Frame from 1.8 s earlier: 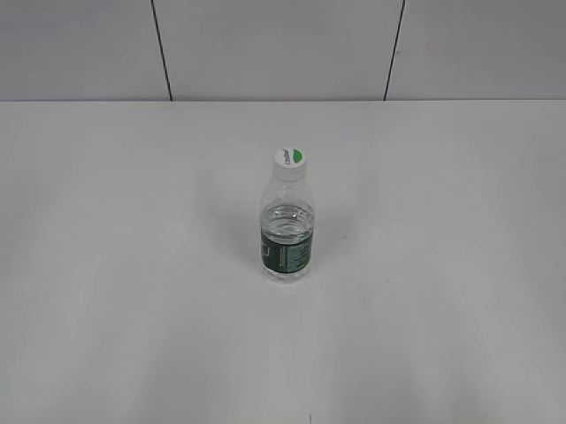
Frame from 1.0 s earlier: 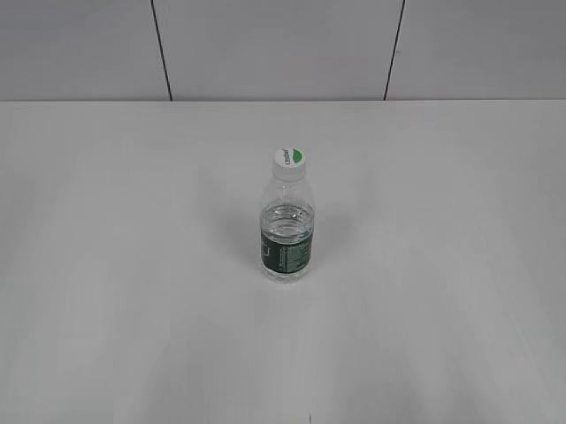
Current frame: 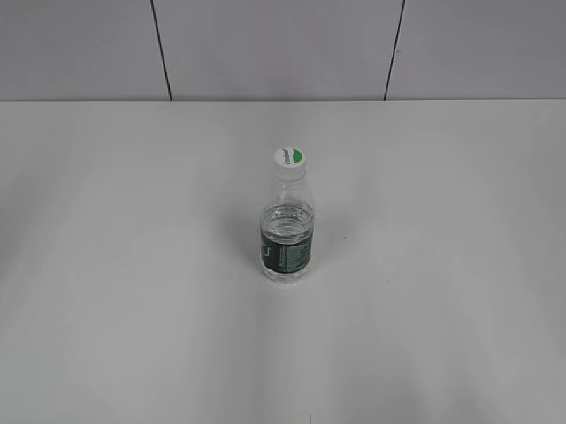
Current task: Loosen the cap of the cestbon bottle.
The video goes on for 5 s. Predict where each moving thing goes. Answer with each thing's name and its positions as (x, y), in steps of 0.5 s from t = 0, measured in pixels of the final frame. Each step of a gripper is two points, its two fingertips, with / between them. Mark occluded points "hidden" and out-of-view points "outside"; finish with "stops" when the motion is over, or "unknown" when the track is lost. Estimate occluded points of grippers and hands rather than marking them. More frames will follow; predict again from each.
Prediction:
robot's left gripper: outside outside (34, 36)/(73, 45) (120, 138)/(144, 163) (163, 190)/(172, 228) (201, 188)/(212, 226) (216, 216)/(226, 252) (227, 230)/(240, 263) (248, 232)/(262, 265) (257, 225)/(275, 255) (261, 227)/(278, 258)

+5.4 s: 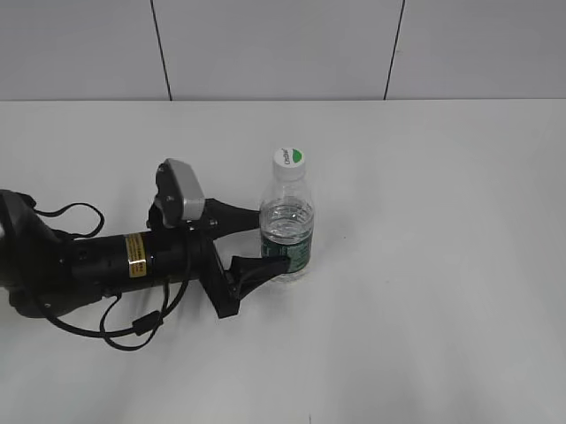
white and green bottle cap: (289, 163) (290, 163) (289, 161) (288, 158) (290, 163) (295, 172) stops
robot's left gripper: (269, 227)/(285, 258) (275, 223)/(291, 254) (299, 218)/(316, 246) (303, 223)/(316, 245) (304, 224)/(317, 247) (311, 236)/(321, 263) stops
robot's right gripper: outside outside outside outside outside outside outside outside outside outside (511, 45)/(562, 45)

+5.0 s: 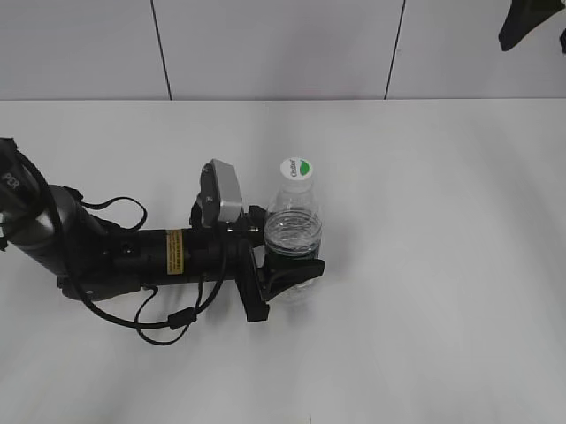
robot's right gripper: (506, 47)/(556, 47) (339, 96)/(387, 83) (288, 116)/(340, 105) (282, 160)/(335, 151) (275, 178)/(326, 166) (284, 180)/(321, 170) (286, 181)/(310, 173) (290, 185)/(305, 170) (298, 189)/(291, 167) (305, 188)/(291, 166) (305, 197)/(294, 158)

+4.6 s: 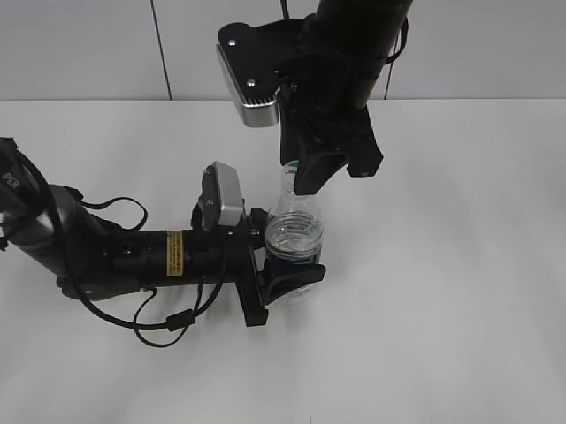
robot's right gripper: (305, 188)/(291, 166) (300, 200)/(292, 157) (290, 152)/(326, 122) (292, 125)/(348, 113) (280, 152)/(335, 143) (273, 172)/(327, 161) (273, 182)/(325, 169) (286, 183)/(311, 175) (291, 187)/(306, 171) (304, 189)/(295, 167) (311, 185)/(290, 166)

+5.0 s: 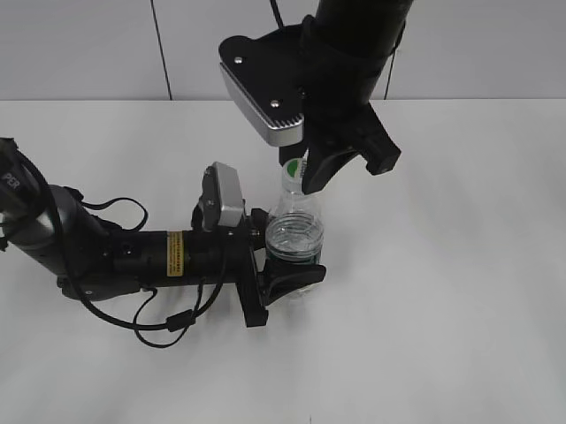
robot's right gripper: (311, 186)/(291, 166) (313, 183)/(289, 166) (305, 198)/(276, 161) (301, 190)/(286, 146) (283, 120)/(312, 83) (284, 101)/(343, 91) (267, 147)/(325, 142) (271, 175)/(327, 166) (274, 182)/(324, 172) (285, 185)/(312, 179) (290, 188)/(310, 175)

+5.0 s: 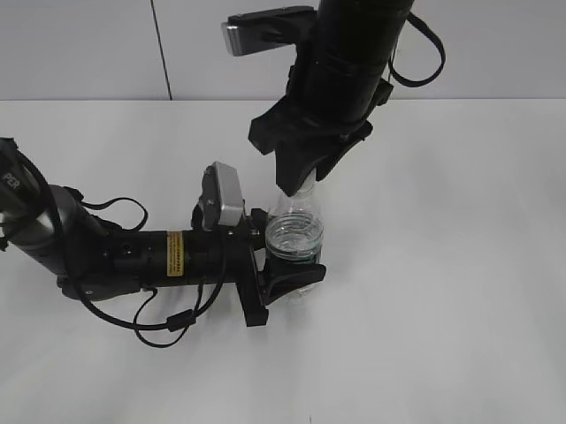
white and green bottle cap: (300, 173) (301, 173) (302, 173) (305, 158) (311, 122) (316, 94) hidden (522, 17) (537, 134) (488, 188) (461, 218)
robot's right gripper: (289, 188)/(310, 175) (299, 192)/(302, 170) (309, 191)/(296, 168) (319, 185)/(304, 163) (321, 164)/(304, 141) (332, 82)/(331, 54) (398, 12)/outside (517, 21)/(545, 14) (517, 142)/(542, 136) (474, 203)/(496, 198) (448, 225)/(467, 221)

